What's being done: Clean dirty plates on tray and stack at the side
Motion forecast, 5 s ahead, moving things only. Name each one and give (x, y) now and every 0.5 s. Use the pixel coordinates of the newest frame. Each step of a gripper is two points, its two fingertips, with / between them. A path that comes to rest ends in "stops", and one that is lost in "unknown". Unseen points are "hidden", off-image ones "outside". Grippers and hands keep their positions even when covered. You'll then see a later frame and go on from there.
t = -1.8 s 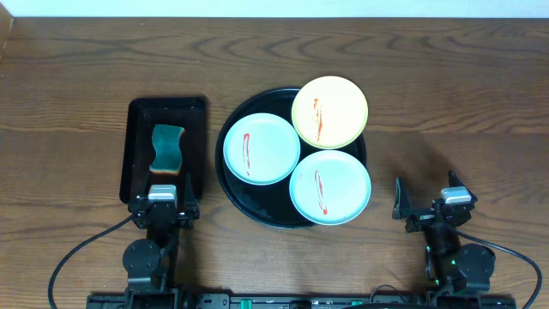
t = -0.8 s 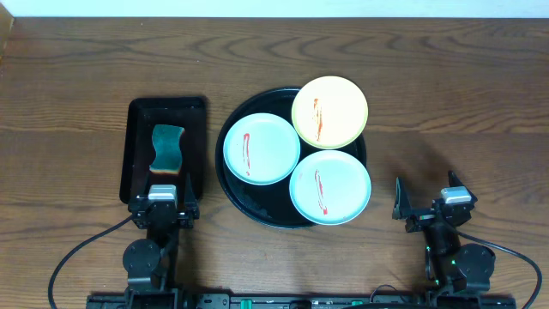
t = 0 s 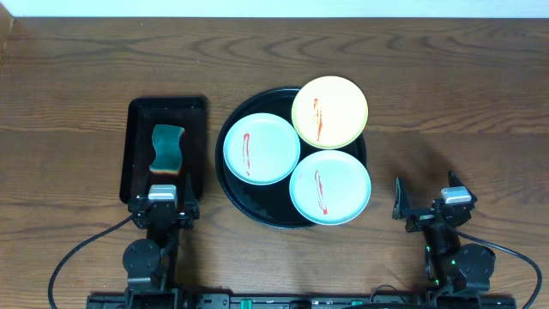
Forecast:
robot's left gripper: (152, 174)/(188, 176) (152, 174)/(188, 176) (152, 174)/(188, 176) (152, 174)/(188, 176) (152, 174)/(188, 176) (152, 174)/(188, 176) (152, 174)/(188, 176) (152, 174)/(188, 176) (152, 174)/(188, 176) (150, 171)/(187, 173) (144, 155)/(183, 157)
robot's right gripper: (400, 178)/(447, 172) (400, 178)/(447, 172) (400, 178)/(447, 172) (400, 178)/(447, 172) (400, 178)/(447, 172) (400, 178)/(447, 172) (400, 178)/(447, 172) (400, 178)/(447, 172) (404, 176)/(452, 173) (396, 178)/(444, 168) (396, 148)/(441, 138)

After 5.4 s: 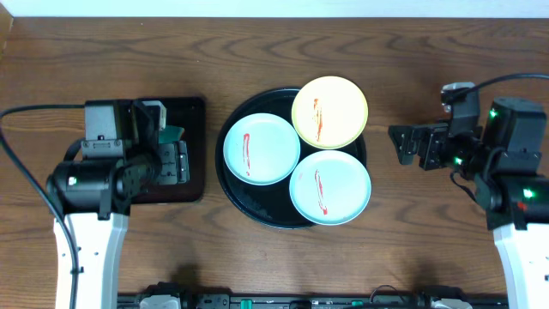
green and yellow sponge: (166, 149) (166, 149) (166, 149) (166, 149) (166, 149) (166, 149) (166, 149) (166, 149) (166, 149) (170, 148) (191, 143)
robot's left gripper: (149, 154)/(186, 154) (148, 139)/(184, 137) (137, 142)/(174, 137) (141, 143)/(176, 139) (141, 141)/(176, 137) (141, 141)/(176, 137) (141, 141)/(176, 137) (153, 139)/(183, 137) (155, 150)/(172, 148) (165, 149)/(178, 148) (169, 143)/(170, 143)
robot's right gripper: (391, 127)/(433, 122) (335, 126)/(361, 122) (294, 139)/(308, 139) (287, 148)/(299, 148) (288, 143)/(300, 143) (294, 141)/(304, 141) (299, 146)/(299, 146) stops

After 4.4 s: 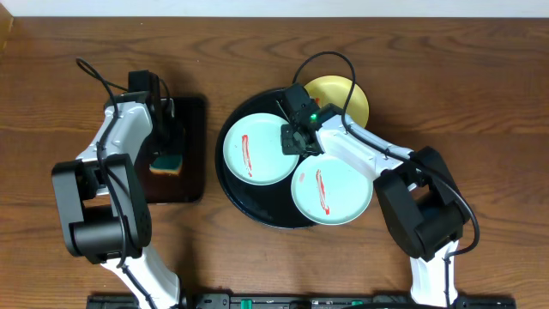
green and yellow sponge: (166, 149) (187, 144) (207, 139) (226, 139) (241, 146) (248, 149) (244, 146) (244, 141) (240, 156) (238, 155) (235, 152)
light blue plate: (332, 187) (332, 187) (332, 187) (331, 188) (330, 189) (326, 191) (319, 194) (314, 197) (328, 187) (326, 189) (325, 191)
yellow plate: (330, 112) (330, 111) (330, 111) (330, 111) (331, 112) (331, 114) (331, 119) (332, 123) (320, 111) stops
robot's left gripper: (163, 149)/(180, 148) (170, 146)/(171, 146) (176, 122)/(178, 122) (229, 143)/(230, 143) (250, 152)/(252, 152) (244, 137)/(245, 137) (243, 147)/(245, 147) (239, 133)/(241, 133) (241, 160)/(242, 160) (236, 152)/(238, 152) (232, 131)/(233, 131)
robot's right gripper: (297, 144)/(297, 144) (297, 144)/(297, 144) (296, 144)/(296, 144) (296, 144)/(296, 144) (296, 144)/(296, 144) (295, 146)/(295, 146) (292, 147)/(292, 147) (292, 149)/(292, 149) (289, 150)/(289, 150) stops

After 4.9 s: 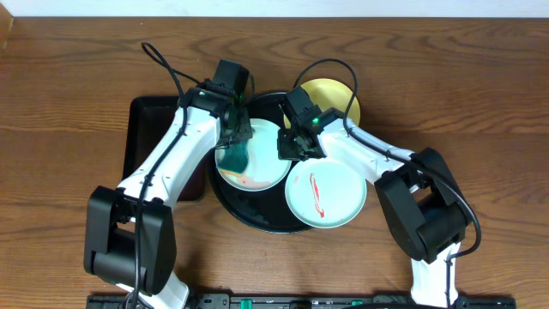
green and yellow sponge: (235, 152) (236, 152) (237, 152) (242, 152) (248, 153) (231, 140) (208, 124) (184, 108) (183, 110) stops
light blue plate: (253, 154) (253, 154) (253, 154) (253, 154) (252, 153) (250, 155) (248, 159) (246, 162) (255, 141) (265, 120) (270, 110)
robot's left gripper: (232, 133)/(233, 133) (218, 137)/(243, 138) (232, 153)/(246, 155) (237, 146)/(239, 146) (247, 159)/(249, 159) (239, 139)/(241, 139) (227, 140)/(229, 139) (183, 100)/(186, 99) (177, 102)/(180, 101) (178, 107)/(180, 106) (178, 107)/(180, 106)
robot's right gripper: (289, 153)/(289, 153) (289, 153)/(289, 153) (289, 153)/(289, 153) (289, 154)/(289, 154) (288, 154)/(288, 154) (288, 154)/(288, 154) (288, 154)/(288, 154) (282, 153)/(282, 153) (291, 125)/(291, 125) (288, 110)/(288, 110) (292, 105)/(292, 105)

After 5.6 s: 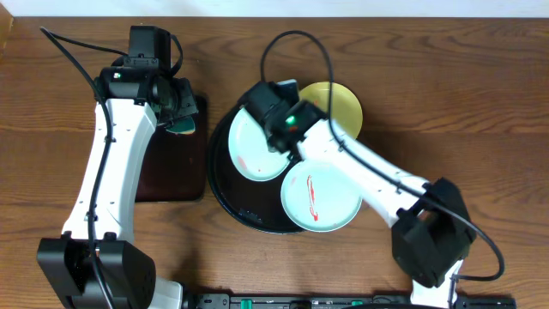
green and yellow sponge: (182, 113) (182, 113) (182, 113) (182, 113) (182, 113) (183, 114) (192, 120) (223, 134) (234, 140) (232, 139) (238, 144)
light blue plate: (261, 143) (256, 143) (254, 153) (254, 155) (252, 155) (249, 152) (261, 143) stops
robot's left gripper: (177, 107)/(180, 106) (177, 107)/(180, 106) (177, 107)/(180, 106) (177, 107)/(180, 106) (177, 107)/(180, 106) (177, 107)/(180, 106) (187, 116)/(189, 116) (232, 139)/(235, 139) (238, 135)/(240, 135) (232, 139)/(234, 139) (243, 143)/(245, 143)
robot's right gripper: (293, 129)/(293, 129) (290, 133)/(290, 133) (270, 155)/(297, 146) (256, 135)/(275, 119) (265, 133)/(271, 127) (277, 128)/(277, 128) (296, 133)/(296, 133) stops

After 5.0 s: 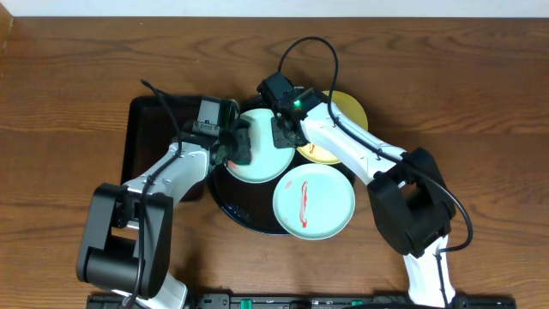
green and yellow sponge: (238, 144) (237, 130) (216, 131) (191, 135) (182, 137) stops
light blue plate: (258, 146) (258, 145) (258, 145) (265, 133) (274, 113) (270, 107) (305, 106) (416, 110) (411, 145) stops
robot's left gripper: (243, 143)/(245, 143) (242, 130)/(244, 130) (219, 122)/(221, 122) (184, 131)/(186, 130) (178, 132)/(181, 131) stops
robot's right gripper: (294, 137)/(294, 137) (294, 137)/(294, 137) (294, 137)/(294, 137) (295, 122)/(295, 122) (293, 104)/(293, 104) (294, 101)/(294, 101) (341, 96)/(341, 96) (458, 115)/(458, 115) (449, 153)/(454, 156) (424, 117)/(438, 124) (356, 154)/(368, 155)

